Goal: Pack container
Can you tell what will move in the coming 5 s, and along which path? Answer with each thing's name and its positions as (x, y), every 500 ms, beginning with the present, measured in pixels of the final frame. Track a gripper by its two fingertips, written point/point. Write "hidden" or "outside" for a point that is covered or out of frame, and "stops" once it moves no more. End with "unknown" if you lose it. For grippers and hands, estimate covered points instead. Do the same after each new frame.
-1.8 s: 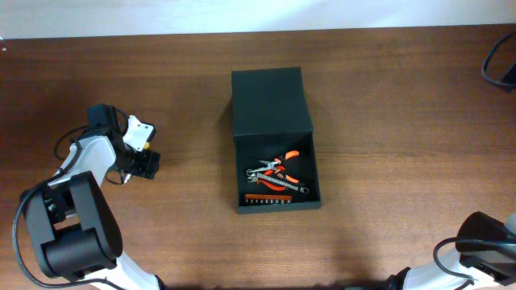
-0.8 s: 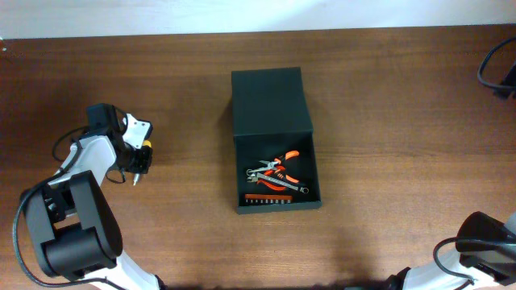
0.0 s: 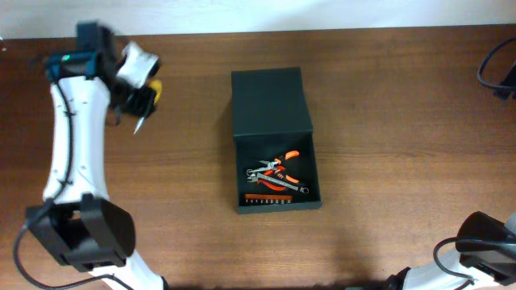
yellow and black screwdriver: (148, 104) (245, 139) (279, 169) (272, 184) stops
robot's left gripper: (147, 106)/(156, 108) (282, 126)/(284, 135) (277, 170)/(278, 177) (271, 172)/(275, 193) (230, 103)/(253, 142) (181, 97)/(189, 100) (209, 119)/(209, 119) (219, 135)/(219, 135) (235, 130)/(235, 130) stops
robot's right gripper: (497, 89)/outside (497, 89)/outside (497, 89)/outside (497, 89)/outside (481, 82)/outside (406, 81)/(406, 81) (363, 106)/(363, 106) (345, 113)/(345, 113) (333, 118)/(333, 118) (321, 127)/(321, 127) (310, 125)/(310, 125)

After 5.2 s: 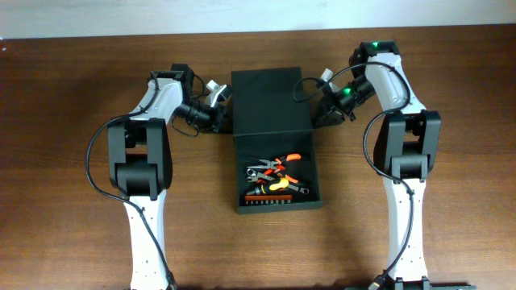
dark green box with hinged lid: (274, 141) (274, 141) (274, 141) (274, 141) (275, 140) (273, 132) (273, 119) (276, 119) (280, 125) (280, 143) (280, 171)
robot's left gripper: (240, 130)/(240, 130) (240, 130)/(240, 130) (240, 130)/(240, 130) (240, 129)/(240, 129) (240, 121)/(240, 121) (239, 114)/(239, 114) (237, 92)/(237, 92) (242, 83)/(242, 83) (249, 87)/(249, 87) (250, 81)/(250, 81) (275, 92)/(275, 92)
robot's right gripper: (310, 126)/(311, 126) (313, 126)/(314, 126) (310, 136)/(312, 137) (307, 134)/(308, 135) (304, 125)/(305, 126) (305, 108)/(306, 109) (309, 103)/(310, 104) (312, 95)/(313, 95) (317, 85)/(320, 85) (325, 83)/(329, 84) (334, 116)/(339, 116)

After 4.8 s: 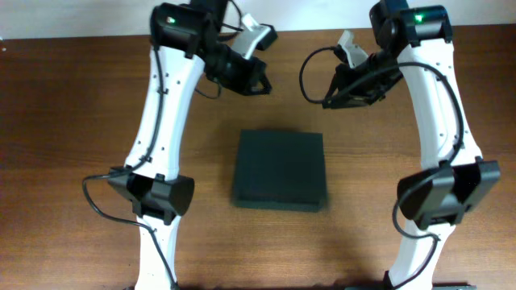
robot's left gripper: (272, 89)/(272, 89) (247, 86)/(247, 86) (206, 122)/(206, 122) (168, 145)/(168, 145) (153, 158)/(153, 158) (139, 156)/(167, 157) (131, 157)/(175, 158) (126, 182)/(176, 186) (125, 187)/(175, 192) stops
robot's right gripper: (325, 106)/(330, 106) (349, 117)/(353, 117) (349, 145)/(353, 143) (307, 175)/(311, 173) (295, 182)/(301, 179) (297, 178)/(303, 175) (363, 116)/(405, 117) (392, 159)/(442, 161) (398, 186)/(449, 189) (398, 186)/(449, 189) (399, 209)/(449, 209)

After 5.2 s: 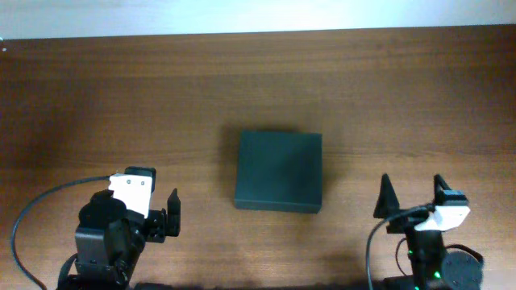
robot's left gripper: (125, 187)/(176, 192) (125, 187)/(176, 192) (125, 187)/(176, 192) (125, 187)/(175, 192) (133, 177)/(182, 183) (135, 182)/(180, 180) (145, 180)/(189, 182) (149, 179)/(192, 184) stops
robot's right gripper: (388, 181)/(435, 180) (376, 173)/(418, 176) stops

